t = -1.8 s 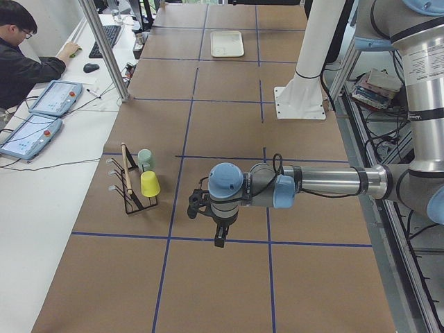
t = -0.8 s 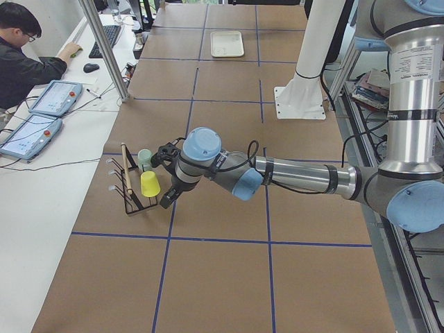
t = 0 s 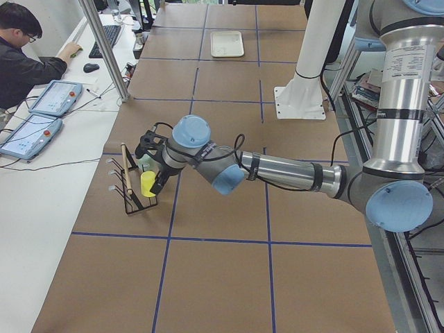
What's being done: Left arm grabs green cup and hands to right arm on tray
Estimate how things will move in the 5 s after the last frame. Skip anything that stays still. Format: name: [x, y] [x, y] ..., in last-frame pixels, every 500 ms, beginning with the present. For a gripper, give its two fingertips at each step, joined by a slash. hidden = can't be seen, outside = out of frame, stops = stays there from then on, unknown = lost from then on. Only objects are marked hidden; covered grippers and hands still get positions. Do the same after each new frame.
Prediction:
robot's left gripper: [152, 183]/[162, 161] [149, 161]/[152, 141] [144, 157]/[147, 139] [145, 159]/[148, 142] [146, 164]/[149, 147] [144, 161]/[148, 144] [143, 161]/[146, 144] [143, 162]/[146, 145] [143, 163]/[146, 147] stops

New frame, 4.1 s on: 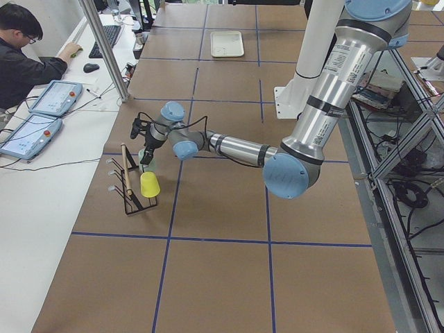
pale green cup: [146, 160] [146, 157] [146, 155] [150, 143] [155, 127] [164, 113] [181, 99] [199, 85] [215, 71] [223, 57] [228, 51]
robot's left gripper: [143, 163]/[146, 147] [143, 162]/[145, 151] [142, 159]/[145, 148] [140, 142]/[144, 132] [144, 124]/[148, 114] [161, 116]/[161, 104] [179, 105]/[177, 93] [195, 90]/[193, 77] [210, 72]/[207, 59] [220, 63]/[218, 49] [228, 59]/[227, 46]
robot's right gripper: [233, 5]/outside [233, 5]/outside [233, 5]/outside [233, 5]/outside [232, 5]/outside [225, 6]/[223, 1] [219, 12]/[217, 9] [215, 19]/[214, 19] [217, 19]/[217, 25] [225, 20]/[225, 31] [233, 22]/[234, 37]

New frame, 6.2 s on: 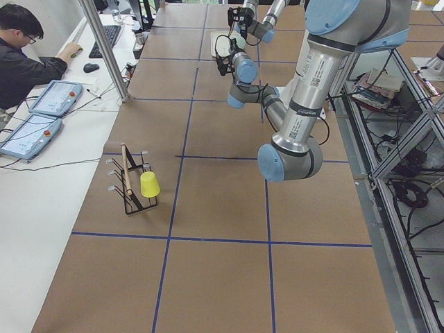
pale green cup: [237, 44] [239, 43] [241, 43] [241, 43] [241, 43] [240, 44] [238, 46] [232, 52] [226, 51] [220, 41] [214, 31]
robot's left gripper: [234, 55]/[231, 43] [237, 55]/[234, 43] [238, 55]/[235, 43] [238, 55]/[235, 43] [238, 55]/[235, 43] [238, 56]/[235, 43] [233, 61]/[228, 43] [210, 77]/[205, 59] [195, 102]/[190, 85] [182, 120]/[181, 104] [178, 143]/[185, 129]
robot's right gripper: [239, 24]/[240, 41] [238, 24]/[239, 41] [235, 28]/[236, 45] [235, 30]/[236, 46] [235, 37]/[235, 42] [236, 39]/[236, 41] [237, 40]/[237, 41] [234, 44]/[234, 45] [219, 54]/[219, 54] [209, 51]/[209, 51] [211, 33]/[211, 33]

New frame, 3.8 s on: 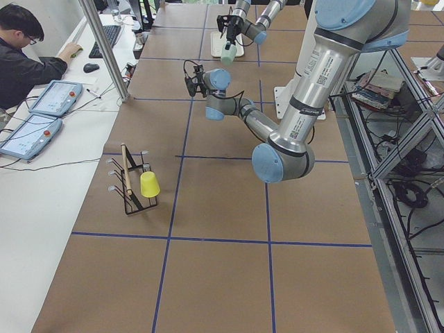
pale green cup: [228, 55] [222, 45] [217, 35] [216, 27] [221, 23] [225, 18] [227, 23] [226, 33] [226, 38] stops
robot's left gripper: [200, 91]/[195, 74] [186, 113]/[182, 96] [180, 130]/[184, 115] [178, 170]/[187, 153] [194, 215]/[202, 193] [214, 236]/[219, 212] [213, 237]/[218, 213] [212, 236]/[218, 212] stops
robot's right gripper: [225, 49]/[225, 50] [212, 55]/[212, 55] [209, 42]/[209, 42] [214, 24]/[214, 24] [221, 17]/[221, 17] [225, 19]/[225, 19] [225, 31]/[225, 31] [225, 40]/[225, 39] [224, 40]/[223, 33] [223, 27]/[221, 20] [230, 11]/[227, 5]

